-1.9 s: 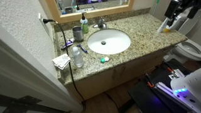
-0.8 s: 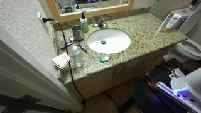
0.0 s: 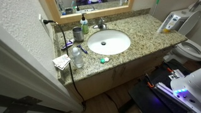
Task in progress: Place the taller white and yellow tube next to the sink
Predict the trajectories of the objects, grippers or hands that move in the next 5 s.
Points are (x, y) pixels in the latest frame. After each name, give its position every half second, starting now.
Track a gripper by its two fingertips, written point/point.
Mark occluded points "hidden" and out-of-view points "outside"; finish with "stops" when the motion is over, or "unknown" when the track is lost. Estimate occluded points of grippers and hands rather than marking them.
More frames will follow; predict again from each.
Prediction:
taller white tube with yellow cap: (172, 23) (172, 23) (172, 23) (172, 23) (172, 23) (172, 23) (172, 23) (172, 23) (172, 22) (173, 21) (174, 20)
black robot gripper: outside outside outside (190, 9)/(197, 10) (188, 10)/(194, 12) (185, 13)/(189, 15) (181, 15)/(184, 17) (177, 17)/(179, 18) (176, 18)/(177, 18) (177, 16)/(178, 17) (178, 15)/(179, 16)

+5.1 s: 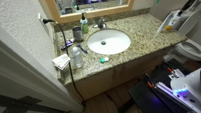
taller white tube with yellow cap: (175, 20) (188, 5) hidden hidden hidden (162, 3) (150, 5) (144, 9) (139, 14) (135, 20) (134, 22)
black robot gripper: (178, 15)/(179, 15) outside outside outside outside outside outside (144, 4)/(145, 5) (141, 8)/(143, 9) (136, 14)/(138, 15) (134, 16)/(137, 17)

